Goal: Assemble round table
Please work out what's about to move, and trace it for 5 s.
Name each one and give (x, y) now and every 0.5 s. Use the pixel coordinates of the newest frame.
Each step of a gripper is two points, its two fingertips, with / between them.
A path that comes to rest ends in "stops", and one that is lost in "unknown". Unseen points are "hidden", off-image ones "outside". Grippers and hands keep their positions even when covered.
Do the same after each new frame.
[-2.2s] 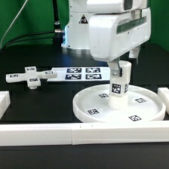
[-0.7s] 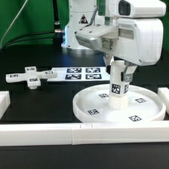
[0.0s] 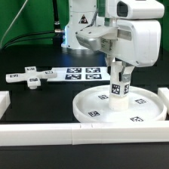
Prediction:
gripper: (123, 81)/(113, 75) (119, 81)/(116, 75) (115, 81)/(120, 75) (111, 81)/(124, 76) (109, 80)/(127, 77) (108, 79)/(128, 78) (114, 77)/(131, 79) (119, 76)/(132, 80) (112, 76)/(138, 79) (108, 77)/(139, 75) (108, 79)/(137, 72)

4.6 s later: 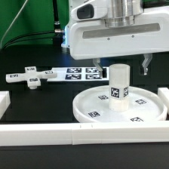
gripper: (107, 77)/(139, 74) (108, 79)/(136, 72) (116, 81)/(129, 72) (119, 84)/(123, 73) (129, 88)/(118, 77) (131, 88)/(111, 78) (122, 85)/(110, 79) (120, 86)/(111, 79) (114, 85)/(116, 79) (112, 84)/(122, 79) (111, 83)/(128, 80)

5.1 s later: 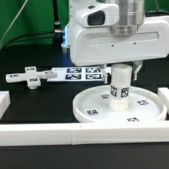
gripper: (111, 82)/(129, 80) (111, 81)/(131, 81) (114, 80)/(131, 83) (119, 79)/(129, 84) (111, 75)/(132, 81) (107, 77)/(138, 78) (109, 79)/(140, 74) (112, 82)/(135, 72) (117, 84)/(131, 72) (121, 86)/(124, 73) (122, 87)/(120, 74)

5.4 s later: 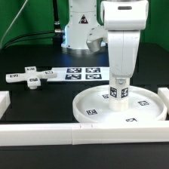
gripper: (121, 84)/(121, 76) (118, 84)/(124, 76) (114, 83)/(127, 77) (105, 76)/(124, 67) (100, 73)/(119, 64) (60, 63)/(80, 56) (58, 64)/(78, 57) (33, 66)/(52, 59) (22, 68)/(38, 61) (20, 70)/(37, 63) (22, 76)/(39, 68)

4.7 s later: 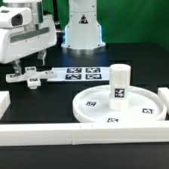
white cross-shaped table base: (32, 77) (32, 77) (32, 77) (31, 77) (31, 76) (37, 72) (51, 62) (81, 51) (96, 53) (106, 53) (116, 53)
gripper: (20, 74)/(37, 66) (23, 77)/(39, 69) (23, 79)/(39, 71) (22, 82)/(38, 73) (24, 82)/(38, 74) (25, 80)/(36, 74) (39, 70)/(51, 64) (76, 55)/(90, 50) (87, 56)/(103, 51) (113, 48)/(130, 44) (114, 55)/(130, 51)

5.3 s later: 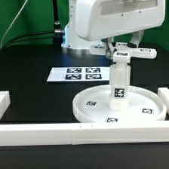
white cross-shaped table base: (123, 54) (121, 58) (120, 63) (120, 64) (119, 64) (121, 65) (121, 65) (121, 65) (121, 65) (121, 65) (120, 65)
gripper: (114, 57)/(130, 53) (113, 60)/(129, 56) (111, 67)/(127, 63) (111, 68)/(127, 63) (110, 68)/(127, 63) (109, 67)/(131, 65) (111, 66)/(132, 66) (112, 66)/(130, 67) (116, 65)/(125, 68) (120, 65)/(120, 69) (121, 63)/(120, 69)

